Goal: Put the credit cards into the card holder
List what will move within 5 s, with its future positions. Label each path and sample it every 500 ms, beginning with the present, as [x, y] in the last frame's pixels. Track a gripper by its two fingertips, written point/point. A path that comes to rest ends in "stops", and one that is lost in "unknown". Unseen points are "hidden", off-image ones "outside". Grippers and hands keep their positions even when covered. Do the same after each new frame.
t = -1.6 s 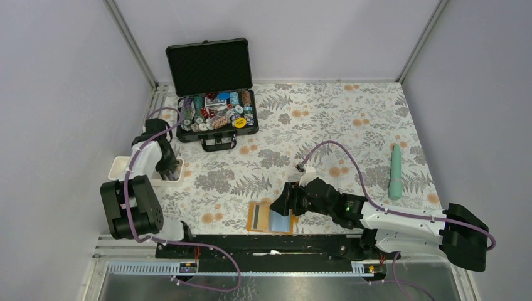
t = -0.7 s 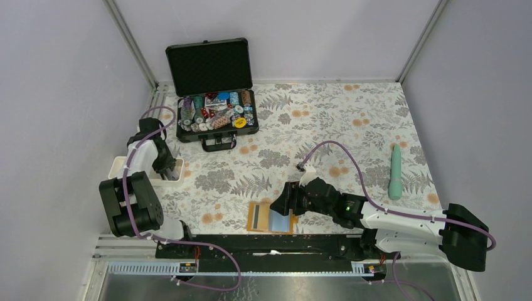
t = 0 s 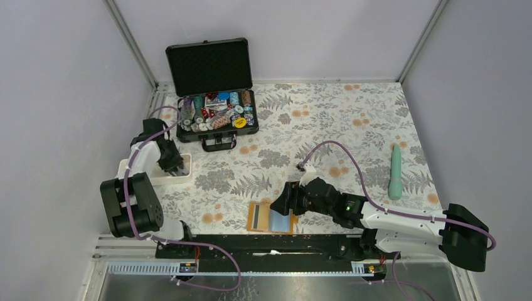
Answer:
white plastic tray: [155, 170] [163, 169] [169, 169] stops
silver printed credit card: [180, 168] [187, 165] [191, 163] [191, 163] [191, 163] [191, 163] [191, 163] [191, 163] [191, 163] [192, 162] hidden
robot's left gripper: [178, 169]/[183, 167] [197, 168]/[201, 167] [171, 165]/[182, 159] [169, 172]/[179, 163] [177, 169]/[181, 166] [176, 166]/[179, 163] [178, 164]/[179, 163] [179, 163]/[179, 162] [181, 164]/[191, 156] [187, 166]/[198, 157] [196, 163]/[200, 160]

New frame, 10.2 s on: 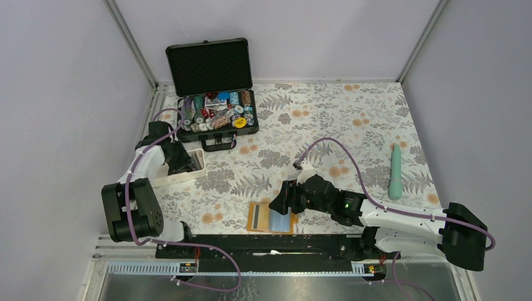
silver printed credit card: [192, 162] [191, 162] [188, 160] [206, 148] [233, 157] [252, 168] [258, 172] [260, 181] [260, 184] stops
robot's left gripper: [190, 168]/[193, 165] [190, 167]/[191, 167] [183, 160]/[184, 160] [188, 150]/[188, 150] [233, 165]/[233, 165] [245, 174]/[245, 174] [246, 176]/[248, 179] [246, 183]/[248, 188] [248, 188]/[249, 193] [255, 194]/[255, 198] [254, 193]/[254, 197]
robot's right gripper: [269, 205]/[281, 202] [269, 205]/[281, 202] [270, 205]/[281, 202] [265, 190]/[279, 186] [256, 174]/[264, 170] [253, 171]/[256, 170] [257, 173]/[257, 173] [261, 182]/[261, 182] [262, 187]/[262, 187] stops

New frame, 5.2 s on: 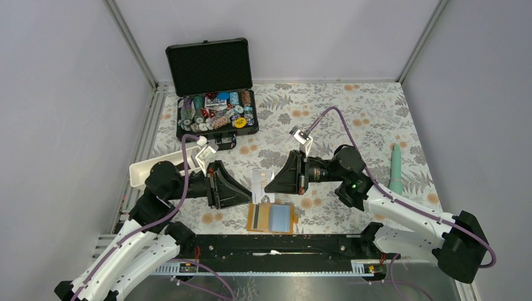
silver card with black stripe: [267, 185] [267, 185] [266, 185] [262, 185] [260, 185] [261, 183] [261, 181] [260, 179] [255, 176] [236, 165] [199, 156]
robot's left gripper: [253, 193]/[253, 197] [253, 193]/[253, 197] [253, 193]/[253, 197] [253, 194]/[253, 197] [256, 193]/[256, 195] [257, 192]/[257, 192] [255, 188]/[256, 189] [256, 190]/[256, 190] [254, 188]/[254, 188] [242, 175]/[242, 175] [202, 163]/[203, 163]

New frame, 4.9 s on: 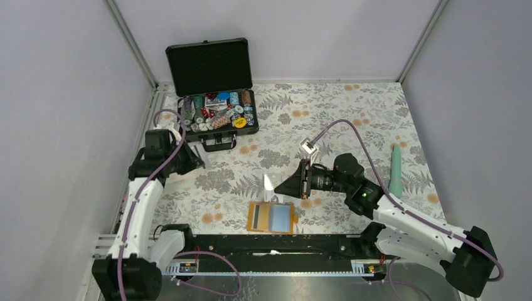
silver printed credit card: [271, 189] [278, 189] [279, 189] [280, 190] [280, 191] [280, 194] [278, 195] [271, 197] [263, 210] [262, 213] [262, 216]
silver card with black stripe: [200, 155] [190, 160] [192, 159] stops
robot's left gripper: [203, 163]/[203, 163] [186, 159]/[187, 159] [190, 159]/[191, 158] [187, 161]/[198, 156] [201, 145]/[223, 143] [263, 190]/[272, 200] [277, 195]/[279, 198] [268, 194]/[268, 195] [263, 210]/[263, 210] [264, 216]/[265, 216] [262, 215]/[263, 215]
robot's right gripper: [274, 189]/[274, 189] [279, 190]/[279, 190] [280, 190]/[280, 190] [281, 190]/[281, 190] [282, 192]/[282, 192] [282, 196]/[282, 196] [280, 198]/[280, 198] [283, 203]/[286, 198] [291, 208]/[300, 207] [296, 216]/[306, 215] [293, 218]/[304, 217]

